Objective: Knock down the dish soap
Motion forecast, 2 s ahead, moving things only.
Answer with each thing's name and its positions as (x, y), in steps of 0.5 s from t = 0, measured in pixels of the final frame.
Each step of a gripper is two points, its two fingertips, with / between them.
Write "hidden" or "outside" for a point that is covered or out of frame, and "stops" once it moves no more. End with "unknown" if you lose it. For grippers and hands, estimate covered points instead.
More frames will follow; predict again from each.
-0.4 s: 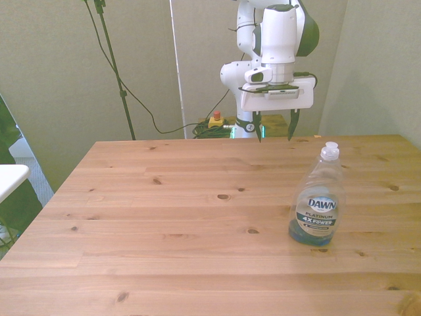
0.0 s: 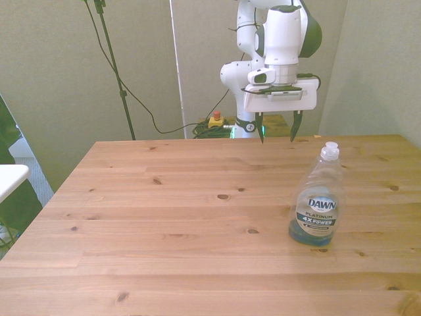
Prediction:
clear Dawn dish soap bottle: (318, 199) (318, 199) (318, 199) (318, 200) (320, 219)
robot gripper: (262, 144)/(291, 142) (291, 149)/(313, 150) (307, 159)/(318, 159) (311, 174)/(316, 174) (307, 195)/(310, 195)

